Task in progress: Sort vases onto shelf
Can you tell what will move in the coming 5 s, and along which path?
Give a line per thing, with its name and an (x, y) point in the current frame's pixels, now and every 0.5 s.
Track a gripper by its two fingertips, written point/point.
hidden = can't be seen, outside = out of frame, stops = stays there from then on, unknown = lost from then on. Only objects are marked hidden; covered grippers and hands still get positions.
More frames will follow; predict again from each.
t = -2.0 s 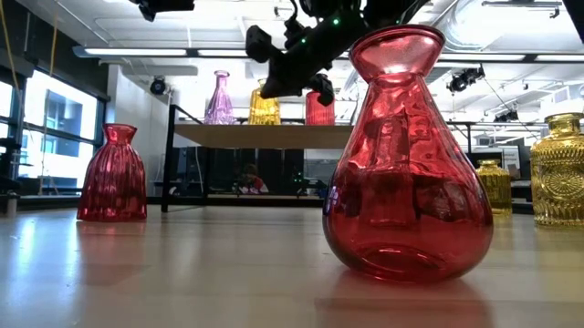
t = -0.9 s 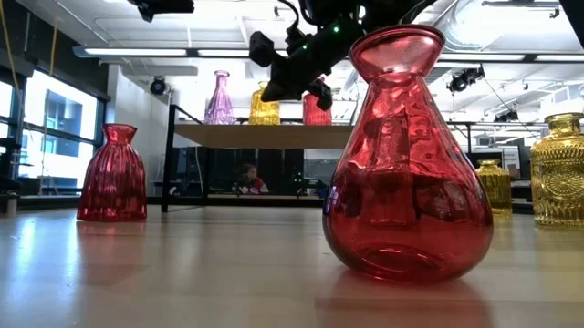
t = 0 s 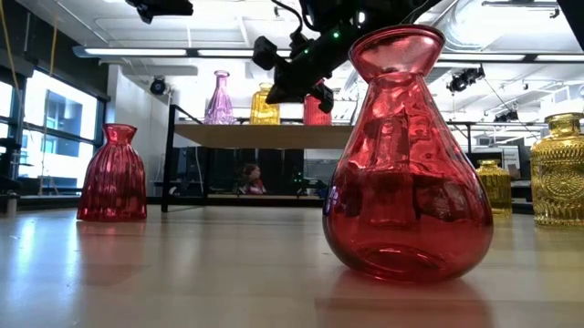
robot's left gripper: (193, 13)/(193, 10) (193, 13)/(193, 9) (193, 13)/(193, 9) (193, 13)/(193, 10) (193, 13)/(193, 10) (193, 15)/(193, 11) (193, 15)/(192, 12) (196, 20)/(196, 17) (197, 23)/(198, 20) stops
robot's right gripper: (267, 100)/(267, 100) (268, 101)/(268, 101) (268, 99)/(268, 99) (267, 99)/(267, 99) (269, 100)/(269, 100) (262, 81)/(262, 81) (315, 23)/(315, 23) (358, 61)/(358, 61) (365, 98)/(365, 98) (368, 113)/(368, 113) (366, 112)/(366, 112)

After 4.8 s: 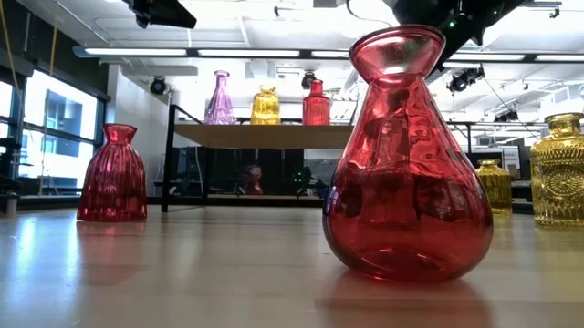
clear glass vase: (389, 173) (389, 173) (389, 173) (389, 173) (389, 173) (389, 173) (389, 173) (389, 173) (389, 173) (389, 173) (378, 160)
robot's left gripper: (195, 26)/(197, 24) (195, 27)/(196, 25) (195, 27)/(196, 25) (195, 27)/(196, 25) (196, 25)/(197, 23) (186, 25)/(186, 23) (179, 22)/(179, 19) stops
robot's right gripper: (368, 114)/(368, 114) (368, 112)/(368, 112) (369, 112)/(369, 112) (365, 110)/(365, 110) (357, 73)/(357, 73) (376, 51)/(376, 51) (365, 33)/(366, 36) (369, 56)/(382, 76) (384, 107)/(397, 119) (385, 139)/(399, 147) (392, 150)/(393, 151)

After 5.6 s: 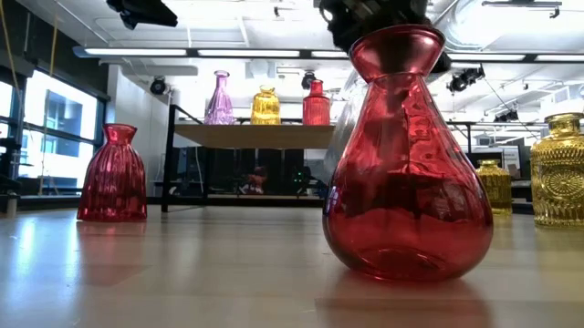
clear glass vase: (358, 133) (358, 89) (362, 78) (368, 89) (371, 97) (370, 101) stops
robot's right gripper: (380, 110)/(381, 110) (372, 53)/(372, 53) (371, 60)/(371, 60) (376, 74)/(376, 74) (373, 84)/(373, 84) (373, 89)/(373, 89) (374, 89)/(374, 89) (372, 92)/(372, 92) stops

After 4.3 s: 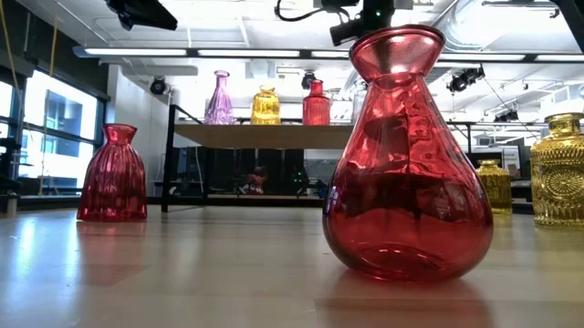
robot's right gripper: (369, 93)/(369, 92) (370, 93)/(370, 93) (372, 94)/(372, 94) (376, 94)/(376, 94) (375, 93)/(375, 93) (374, 90)/(374, 90) (373, 84)/(374, 85) (372, 89)/(372, 89) (356, 61)/(359, 64) (398, 58)/(400, 62) (375, 89)/(378, 95)

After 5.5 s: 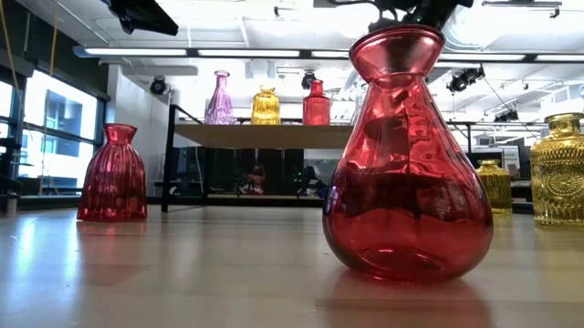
robot's left gripper: (178, 34)/(178, 31) (178, 34)/(178, 31) (179, 32)/(179, 29) (172, 37)/(171, 32) (155, 50)/(152, 44) (150, 72)/(148, 65) (148, 99)/(146, 88) (129, 127)/(130, 117) (131, 131)/(132, 124) (125, 133)/(126, 128) (124, 133)/(125, 127)
robot's right gripper: (375, 97)/(379, 101) (376, 99)/(380, 103) (374, 93)/(378, 99) (364, 53)/(369, 63) (371, 49)/(377, 58) (371, 50)/(376, 58) (378, 54)/(381, 61) (384, 58)/(386, 64) (385, 58)/(387, 65) (389, 61)/(391, 67) (389, 61)/(391, 67)

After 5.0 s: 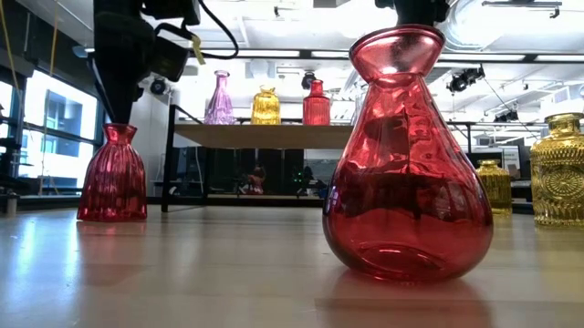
ribbed red vase: (113, 176) (113, 176) (113, 175) (113, 175) (130, 162) (158, 142) (184, 120) (192, 115) (203, 104) (231, 78) (263, 47)
robot's left gripper: (124, 133)/(125, 127) (121, 145)/(121, 140) (122, 150)/(123, 147) (120, 146)/(120, 146) (124, 143)/(124, 143) (153, 120)/(153, 120) (181, 90)/(181, 89) (184, 89)/(185, 88) (186, 89)/(186, 88) (215, 59)/(216, 57) (245, 26)/(246, 25)
robot's right gripper: (389, 61)/(391, 67) (389, 61)/(391, 67) (389, 61)/(391, 67) (389, 61)/(391, 67) (392, 58)/(393, 66) (393, 55)/(393, 63) (382, 50)/(384, 58) (383, 66)/(384, 76) (380, 77)/(380, 87) (358, 65)/(357, 76) (364, 68)/(365, 79)

